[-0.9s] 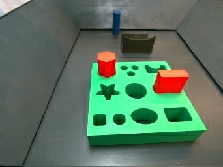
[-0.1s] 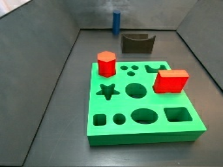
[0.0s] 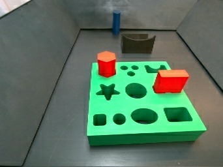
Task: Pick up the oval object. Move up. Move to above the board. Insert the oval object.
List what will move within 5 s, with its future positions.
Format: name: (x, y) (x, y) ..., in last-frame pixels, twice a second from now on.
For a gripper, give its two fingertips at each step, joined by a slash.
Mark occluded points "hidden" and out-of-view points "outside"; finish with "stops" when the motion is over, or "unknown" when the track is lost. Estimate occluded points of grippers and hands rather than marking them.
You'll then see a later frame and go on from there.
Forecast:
blue oval peg: (116, 22) (116, 22) (117, 22) (118, 22) (119, 21) (119, 18) (120, 9) (125, 2) hidden hidden hidden
gripper: (129, 1)/(109, 1) (130, 11)/(113, 11) (127, 19)/(111, 20) (124, 19)/(117, 19) (123, 19)/(115, 20) (124, 14)/(116, 14) (125, 5)/(117, 5) outside outside outside outside

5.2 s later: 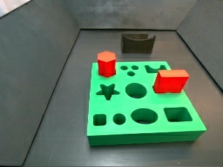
blue oval peg: hidden hidden hidden (116, 0) (107, 0) (100, 1) (115, 23) (139, 60) (142, 70) (140, 79) (140, 86)
gripper: outside outside outside outside outside outside (136, 11)/(109, 6) (156, 56)/(131, 48) (158, 71)/(137, 60) (152, 85)/(138, 71) (149, 94)/(142, 80)

